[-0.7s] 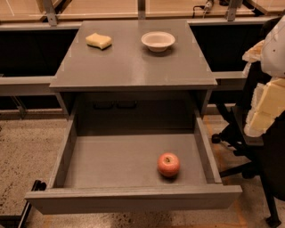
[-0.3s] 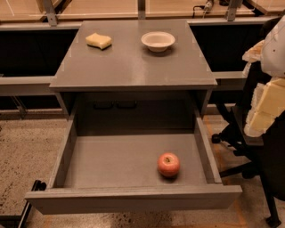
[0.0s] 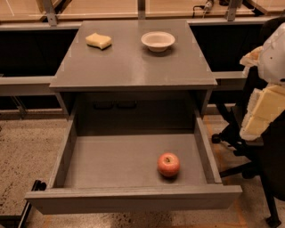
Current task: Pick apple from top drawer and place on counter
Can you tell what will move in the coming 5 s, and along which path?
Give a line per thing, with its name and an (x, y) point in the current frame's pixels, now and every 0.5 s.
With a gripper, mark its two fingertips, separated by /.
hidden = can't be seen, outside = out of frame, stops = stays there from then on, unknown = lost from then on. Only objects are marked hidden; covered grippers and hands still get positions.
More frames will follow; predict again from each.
robot gripper: (245, 136)/(241, 62) (232, 143)/(234, 77) (223, 150)/(229, 89) (215, 157)/(226, 99) (207, 163)/(223, 110) (197, 167)/(212, 115) (188, 170)/(201, 120) (178, 173)/(191, 125) (167, 175)/(180, 130) (159, 177)/(172, 135) (162, 176)/(170, 146)

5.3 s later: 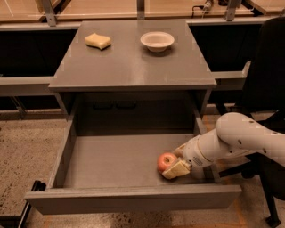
red apple: (169, 164) (173, 158) (177, 140) (176, 111) (174, 94) (171, 82) (166, 66) (166, 57) (167, 57) (169, 57) (171, 56)
robot gripper: (166, 175)/(169, 156) (170, 169)/(174, 150) (176, 151)/(178, 130) (177, 120)/(177, 99) (174, 103)/(175, 82) (171, 92)/(173, 71) (164, 76)/(167, 55) (164, 65)/(168, 47) (164, 66)/(168, 49) (165, 64)/(170, 48) (167, 62)/(172, 48)

